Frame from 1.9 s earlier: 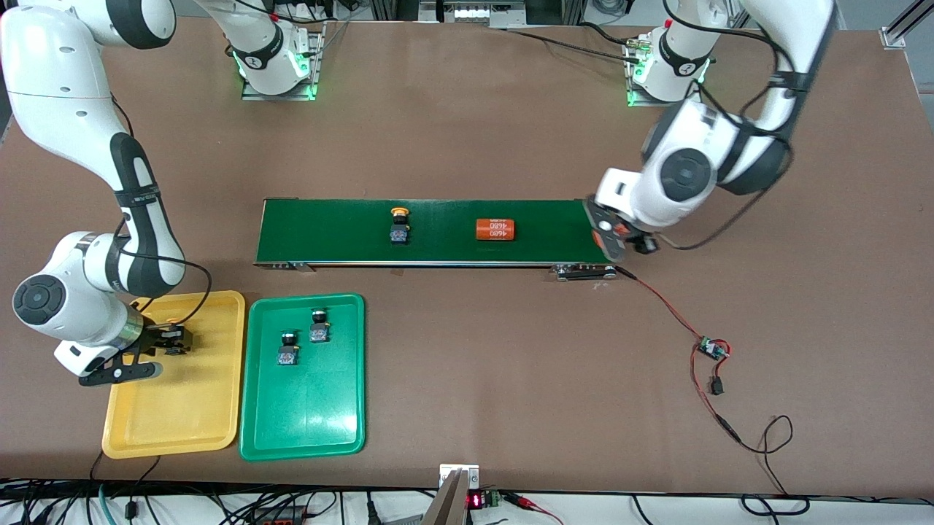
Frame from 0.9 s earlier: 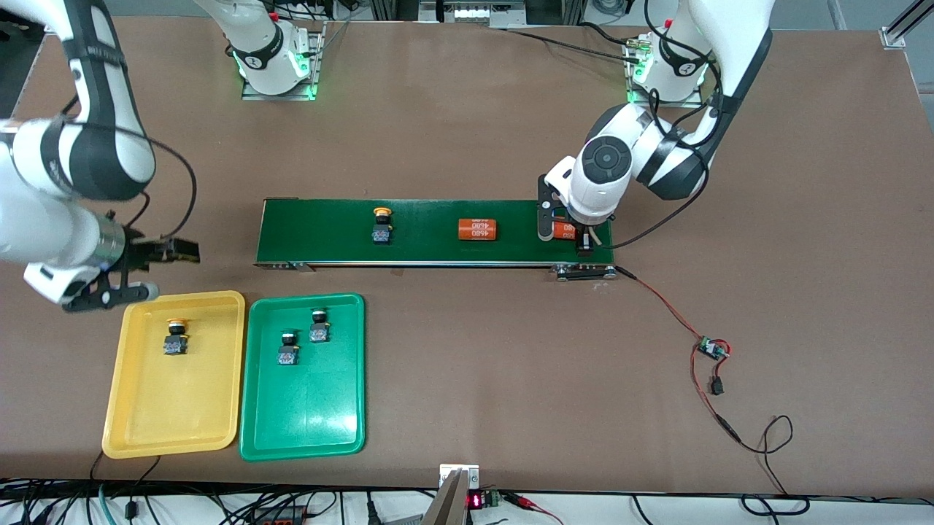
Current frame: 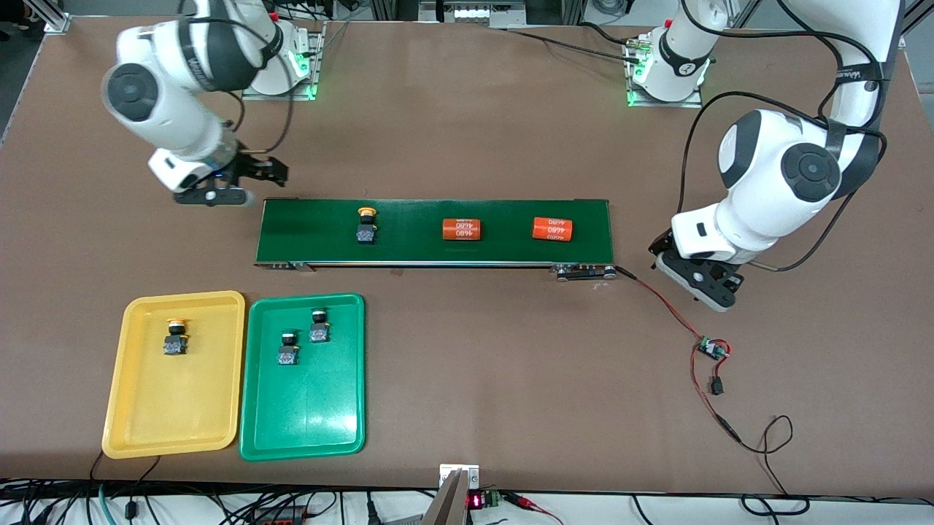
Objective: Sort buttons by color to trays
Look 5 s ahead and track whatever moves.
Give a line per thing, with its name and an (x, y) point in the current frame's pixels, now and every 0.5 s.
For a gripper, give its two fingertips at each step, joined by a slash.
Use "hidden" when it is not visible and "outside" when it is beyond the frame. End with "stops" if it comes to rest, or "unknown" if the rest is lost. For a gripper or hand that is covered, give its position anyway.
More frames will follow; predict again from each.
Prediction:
yellow push button: (366, 225) (358, 225) (349, 225) (340, 225) (332, 224) (312, 232) (264, 276) (220, 314) (207, 325) stops
orange cylinder: (461, 229) (453, 229) (443, 229) (435, 229) (426, 229) (416, 228) (407, 227) (398, 227) (389, 227) (380, 227) (370, 227)
orange cylinder: (552, 229) (544, 229) (535, 229) (526, 229) (517, 229) (508, 229) (499, 229) (490, 229) (481, 229) (471, 229) (462, 229)
robot's left gripper: (655, 268)/(695, 296) (734, 273)/(784, 282) (780, 256)/(835, 258) (801, 239)/(855, 230) (803, 239)/(856, 230) (794, 237)/(847, 230) (795, 238)/(848, 232) (805, 236)/(860, 230) stops
robot's right gripper: (240, 183)/(282, 183) (302, 195)/(342, 197) (311, 209)/(350, 211) (311, 217)/(349, 217) (311, 229)/(342, 230) (306, 240)/(324, 241) (250, 282)/(268, 282) (205, 324)/(222, 323) (200, 330)/(219, 330) (193, 331)/(223, 330) (170, 336)/(212, 335)

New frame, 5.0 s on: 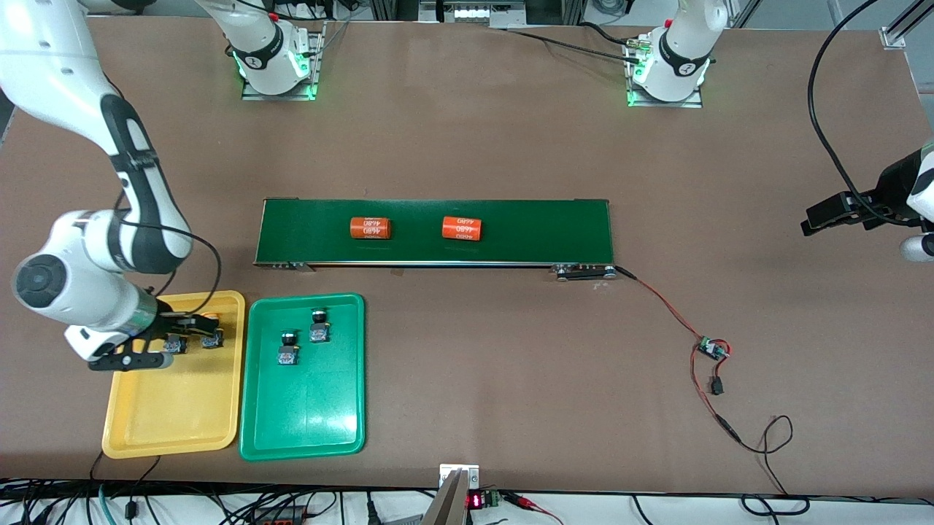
orange cylinder: (369, 227) (361, 227) (353, 227) (344, 227) (336, 227) (327, 227) (318, 227) (310, 227) (301, 227) (292, 227) (284, 227)
orange cylinder: (461, 229) (453, 229) (445, 229) (436, 228) (427, 228) (418, 227) (410, 227) (401, 227) (392, 227) (383, 227) (374, 227)
robot's right gripper: (167, 335)/(209, 333) (99, 262)/(153, 262) (79, 174)/(140, 172) (111, 166)/(168, 162) (145, 168)/(201, 163) (130, 170)/(187, 167) (119, 172)/(175, 171) (114, 173)/(171, 171) (115, 174)/(172, 173) (121, 182)/(177, 180) (121, 188)/(176, 186)

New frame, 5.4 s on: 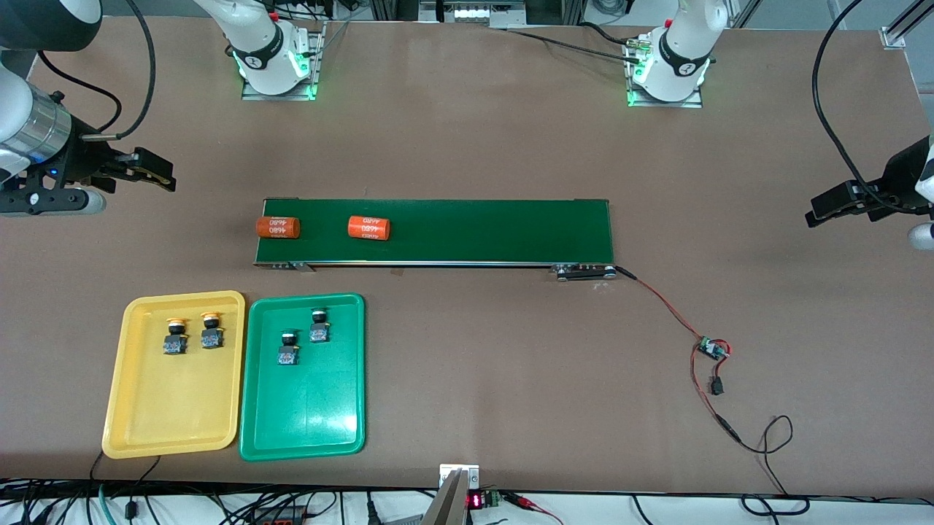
orange cylinder: (277, 227) (269, 227) (262, 227) (243, 224) (236, 221) stops
orange cylinder: (368, 227) (359, 227) (351, 227) (342, 227) (333, 227) (324, 227) (315, 227) (305, 227) (296, 227) (287, 227) (279, 227)

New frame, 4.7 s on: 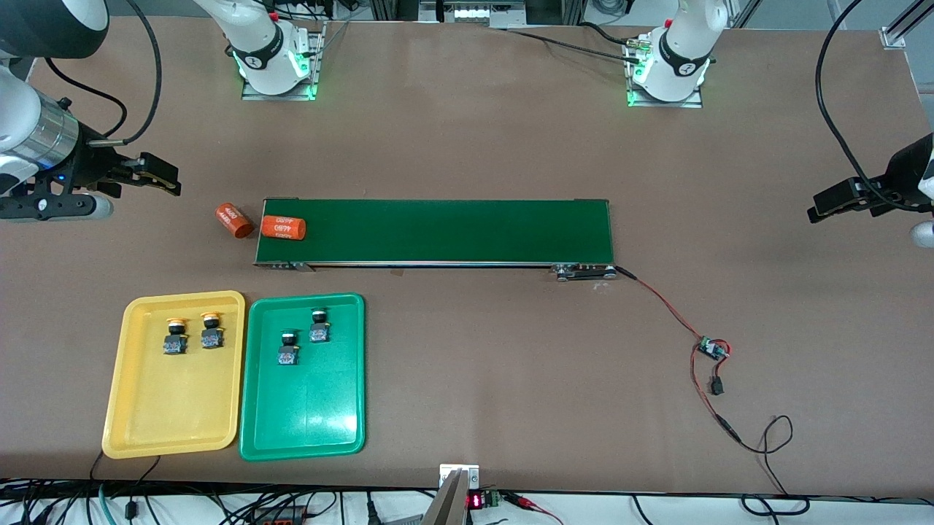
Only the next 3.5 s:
orange cylinder: (283, 227) (275, 227) (265, 227) (248, 238) (231, 249) (216, 262) (210, 278) (209, 280)

